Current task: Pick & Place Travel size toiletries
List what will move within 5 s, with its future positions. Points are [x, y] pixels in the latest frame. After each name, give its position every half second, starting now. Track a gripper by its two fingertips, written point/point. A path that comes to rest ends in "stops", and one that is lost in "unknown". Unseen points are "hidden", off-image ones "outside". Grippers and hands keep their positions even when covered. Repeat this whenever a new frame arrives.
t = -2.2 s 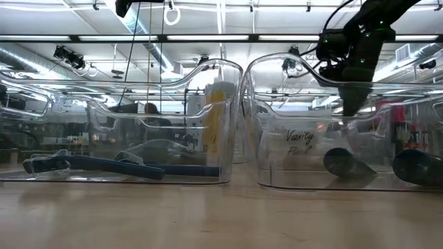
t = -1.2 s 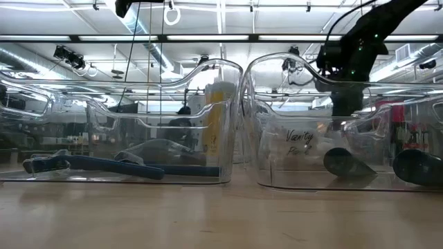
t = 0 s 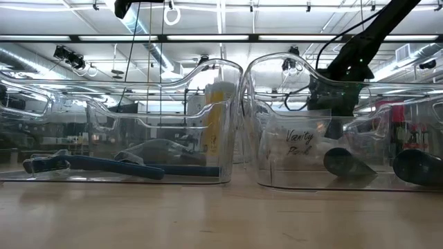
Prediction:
robot's right gripper: [325, 145]/[326, 147] [331, 147]/[331, 147] [339, 151]/[339, 151] [336, 144]/[336, 144] [330, 139]/[327, 138] [336, 145]/[327, 141] [341, 154]/[331, 150] [339, 157]/[329, 153] stops

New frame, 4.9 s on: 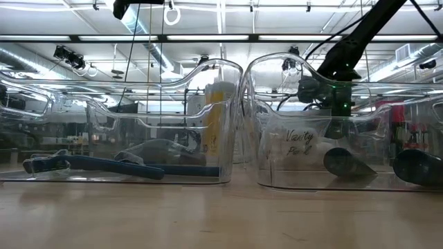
dark gray toiletry tube: hidden hidden hidden [316, 130] [308, 118] [298, 105] [293, 97] [261, 64] [245, 37] [236, 14] [234, 3]
robot's right gripper: [342, 159]/[331, 157] [335, 149]/[327, 147] [332, 142]/[324, 140] [328, 122]/[321, 119] [320, 114]/[314, 111] [309, 109]/[304, 106] [304, 102]/[297, 102] [271, 77]/[269, 79] [242, 34]/[245, 43] [236, 7]/[237, 20] outside

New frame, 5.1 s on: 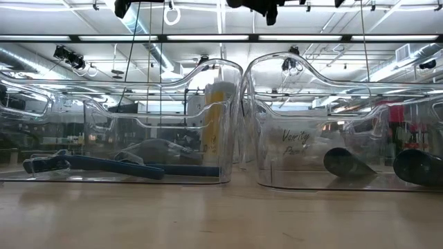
dark gray toiletry tube: [234, 1] [220, 28] [205, 56] [193, 81] [196, 127] [199, 152] stops
robot's right gripper: outside [210, 3]/[213, 19] [194, 55]/[198, 67] [194, 80]/[199, 91] [194, 80]/[201, 95] [195, 79]/[201, 91] [209, 42]/[212, 51] [229, 52]/[230, 58] [244, 67]/[245, 70] [273, 72]/[273, 73] [297, 95]/[297, 94]

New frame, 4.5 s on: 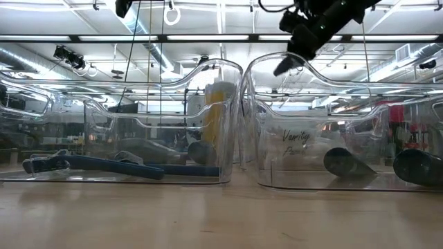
robot's right gripper: [273, 72]/[273, 73] [297, 95]/[297, 94] [304, 110]/[302, 108] [304, 127]/[301, 123] [306, 138]/[302, 133] [303, 137]/[298, 132] [309, 148]/[301, 144] [309, 156]/[301, 151] [306, 162]/[298, 156] [305, 161]/[300, 157] [305, 160]/[302, 158]

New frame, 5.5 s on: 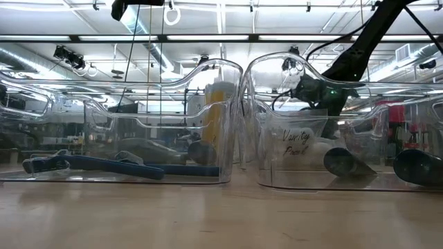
white vanity pack bag: [313, 149] [311, 145] [308, 141] [303, 128] [297, 115] [292, 103] [291, 97] [294, 111] [297, 130] [300, 141] [300, 141]
robot's right gripper: [304, 161]/[303, 160] [302, 154]/[302, 154] [298, 134]/[298, 134] [294, 114]/[294, 114] [289, 96]/[289, 96] [282, 84]/[282, 84] [280, 76]/[280, 76] [298, 90]/[298, 90] [299, 91]/[297, 90] [300, 91]/[295, 90] [281, 67]/[280, 70]

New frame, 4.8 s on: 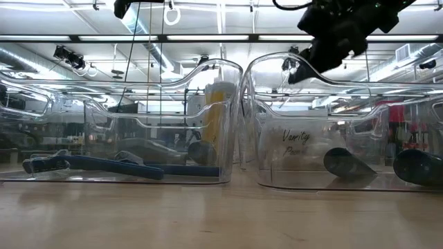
robot's left gripper: [164, 2]/[165, 0] [164, 2]/[165, 0] [164, 2]/[165, 0] [164, 2]/[165, 0] [164, 2]/[165, 0] [164, 2]/outside [164, 1]/outside [164, 2]/outside [164, 1]/outside [154, 18]/[154, 17] [136, 36]/[136, 34]
robot's right gripper: [294, 82]/[291, 83] [267, 48]/[267, 50] [269, 47]/[269, 48] [311, 76]/[311, 76] [336, 70]/[336, 70] [348, 58]/[347, 59] [351, 63]/[350, 63] stops

